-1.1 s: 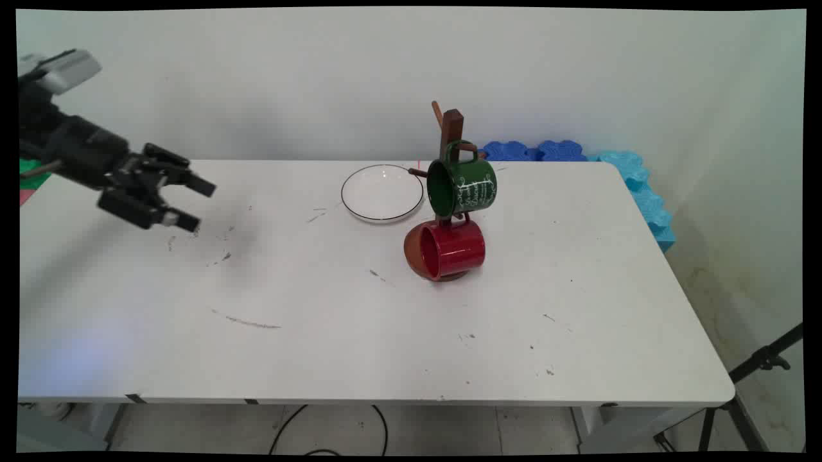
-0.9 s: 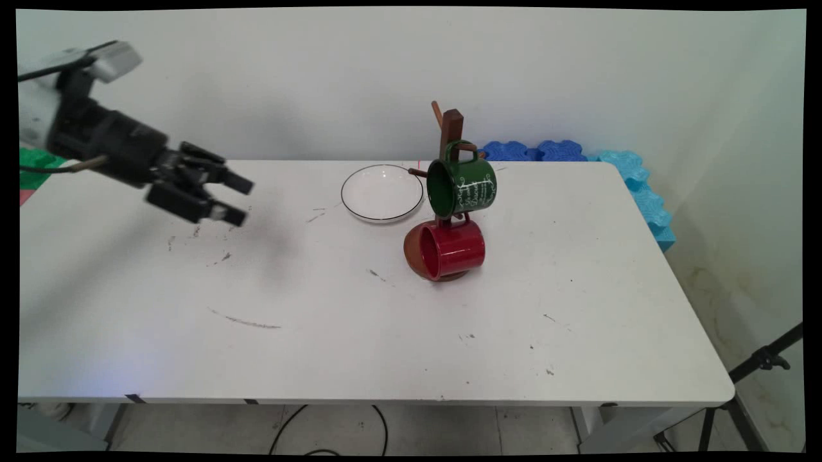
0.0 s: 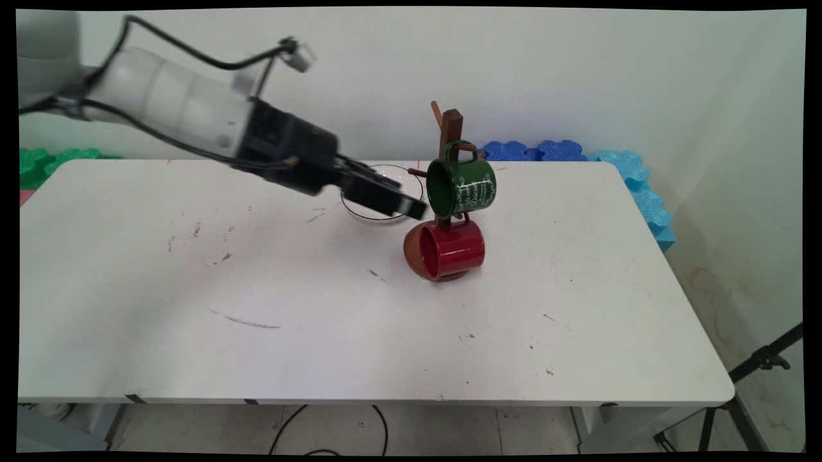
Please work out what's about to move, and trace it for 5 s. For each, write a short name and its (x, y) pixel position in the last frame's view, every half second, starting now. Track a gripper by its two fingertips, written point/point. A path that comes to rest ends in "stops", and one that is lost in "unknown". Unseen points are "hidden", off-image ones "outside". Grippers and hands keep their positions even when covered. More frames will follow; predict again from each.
green mug with white pattern: (462, 184) (462, 184) (462, 184) (466, 182) (470, 181) (475, 179) (475, 181) (450, 191) (398, 203) (345, 214) (320, 218)
black robot gripper: (423, 212)/(399, 189) (472, 215)/(446, 191) (496, 213)/(467, 190) (490, 209)/(470, 191) (485, 204)/(473, 193) (483, 201)/(477, 193) (480, 204)/(474, 196) (451, 215)/(447, 208) (394, 225)/(392, 218) (336, 235)/(338, 229) (312, 240)/(314, 234)

